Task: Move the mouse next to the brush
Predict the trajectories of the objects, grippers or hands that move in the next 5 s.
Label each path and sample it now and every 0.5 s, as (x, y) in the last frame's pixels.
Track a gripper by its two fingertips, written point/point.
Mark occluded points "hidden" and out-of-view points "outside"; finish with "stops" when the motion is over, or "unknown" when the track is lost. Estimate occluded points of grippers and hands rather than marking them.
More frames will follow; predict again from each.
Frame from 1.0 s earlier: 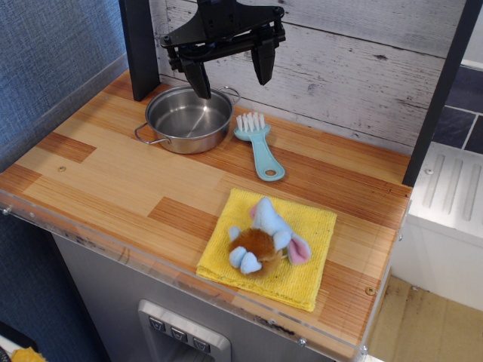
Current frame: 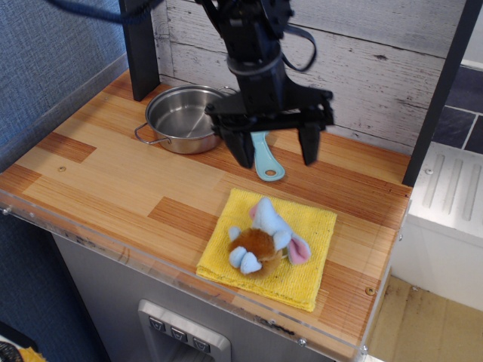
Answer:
blue and brown plush mouse: (266, 240) (266, 240) (257, 250) (253, 251) (250, 253) (271, 188) (316, 149) (329, 154) (334, 168) (335, 166) (335, 171)
black robot gripper: (248, 167)/(309, 164) (245, 221)/(308, 229) (234, 255)/(295, 268) (233, 254)/(283, 267) (232, 255)/(277, 265) (252, 190)/(300, 198) (296, 153)/(345, 158) (309, 160)/(353, 165) (314, 175)/(355, 179) (313, 175)/(366, 179) (310, 179)/(368, 182)

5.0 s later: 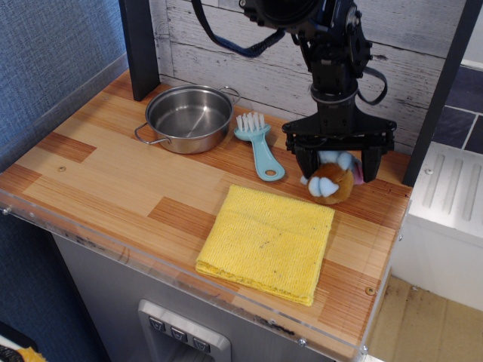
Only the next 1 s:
black robot gripper: (310, 179)/(368, 182) (316, 153)/(376, 152) (312, 120)/(377, 116)

